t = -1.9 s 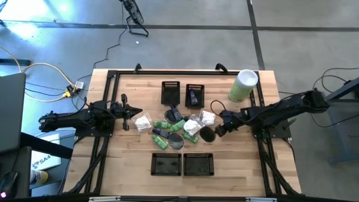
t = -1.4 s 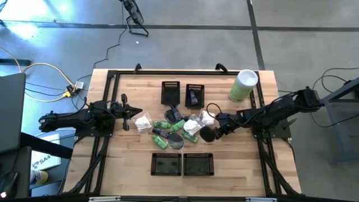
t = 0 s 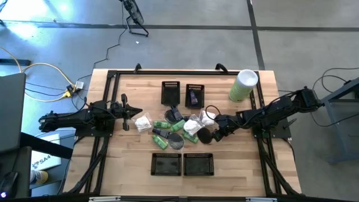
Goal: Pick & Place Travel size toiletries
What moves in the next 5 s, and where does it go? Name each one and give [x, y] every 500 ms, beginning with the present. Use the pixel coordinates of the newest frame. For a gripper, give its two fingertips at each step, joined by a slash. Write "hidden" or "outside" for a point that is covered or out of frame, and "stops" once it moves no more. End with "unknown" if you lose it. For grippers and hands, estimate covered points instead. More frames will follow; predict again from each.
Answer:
black round disc: [205, 135] [204, 136] [202, 138] [202, 139] [201, 133] [200, 125] [200, 115] [201, 111] stops
robot's right gripper: [211, 138]/[214, 136] [208, 139]/[210, 137] [207, 135]/[207, 135] [207, 137]/[207, 137] [206, 130]/[206, 130] [206, 124]/[206, 124] [207, 115]/[207, 115] [208, 113]/[208, 113] stops

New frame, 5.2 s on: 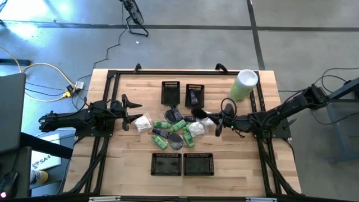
black round disc: [199, 113] [201, 136] [201, 153] [201, 159] [201, 162] [199, 164] stops
robot's right gripper: [206, 116]/[206, 116] [209, 140]/[209, 140] [208, 152]/[208, 152] [209, 158]/[209, 158] [209, 161]/[209, 158] [201, 148]/[201, 147] [197, 126]/[197, 126] [194, 115]/[194, 115] [198, 112]/[198, 112] [201, 116]/[201, 113] [204, 117]/[204, 113]

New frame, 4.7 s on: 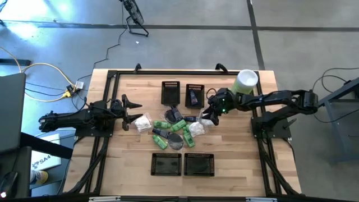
clear bag of white cotton: [197, 128] [197, 128] [197, 128] [197, 128] [197, 128] [197, 127] [197, 126] [198, 118] [200, 103] [199, 101] [197, 100]
robot's left gripper: [143, 107]/[143, 115] [143, 107]/[143, 115] [143, 107]/[143, 115] [143, 107]/[143, 115] [143, 107]/[143, 115] [143, 107]/[143, 115] [143, 107]/[143, 115] [142, 107]/[143, 115] [141, 103]/[142, 111] [140, 98]/[142, 105] [144, 99]/[147, 106]
robot's right gripper: [202, 118]/[202, 113] [206, 119]/[206, 115] [204, 121]/[205, 117] [204, 121]/[205, 117] [204, 122]/[205, 118] [200, 124]/[200, 122] [200, 124]/[200, 124] [202, 115]/[202, 115] [204, 101]/[204, 101] [203, 99]/[203, 99] [201, 98]/[201, 98]

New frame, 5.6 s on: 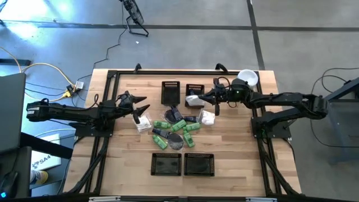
clear bag of white cotton: [195, 100] [197, 95] [198, 94] [198, 93] [198, 90] [196, 91] [194, 92] stops
robot's left gripper: [147, 98]/[150, 105] [145, 94]/[149, 101] [147, 90]/[151, 96] [147, 86]/[151, 91] [147, 85]/[150, 91] [148, 86]/[151, 92] [155, 82]/[157, 89] [173, 84]/[173, 91] [181, 87]/[181, 94] [189, 90]/[188, 98] [189, 91]/[188, 99]
robot's right gripper: [199, 97]/[199, 97] [202, 92]/[202, 92] [202, 90]/[202, 90] [202, 91]/[202, 91] [202, 88]/[202, 88] [200, 89]/[200, 89] [195, 87]/[195, 87] [193, 90]/[193, 90] [193, 89]/[193, 89] [193, 88]/[193, 88] [193, 86]/[193, 86]

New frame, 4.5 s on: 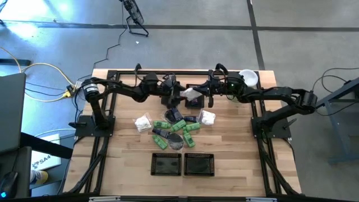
robot's left gripper: [189, 90]/[188, 98] [189, 91]/[188, 99] [191, 91]/[191, 98] [194, 93]/[193, 100] [194, 95]/[193, 99] stops

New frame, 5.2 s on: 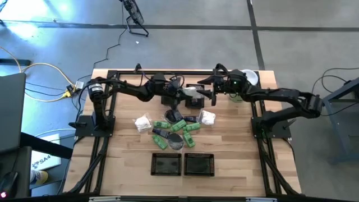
clear bag of white cotton: [192, 93] [190, 86] [188, 84] [183, 82] [173, 83] [169, 85] [168, 88] stops
robot's left gripper: [193, 95]/[193, 96] [190, 88]/[190, 89] [189, 88]/[189, 89] [183, 85]/[184, 85] [170, 88]/[170, 88] [168, 89]/[168, 89] [166, 92]/[168, 93] [166, 87]/[168, 89] [162, 78]/[164, 80] [170, 78]/[171, 81] [169, 84]/[171, 87]
robot's right gripper: [197, 90]/[198, 83] [206, 87]/[207, 80] [206, 87]/[208, 79] [206, 87]/[208, 79] [206, 87]/[208, 80] [206, 86]/[208, 79] [206, 87]/[208, 79] [206, 87]/[208, 79] [207, 86]/[208, 79] [206, 86]/[208, 80] [204, 92]/[206, 85]

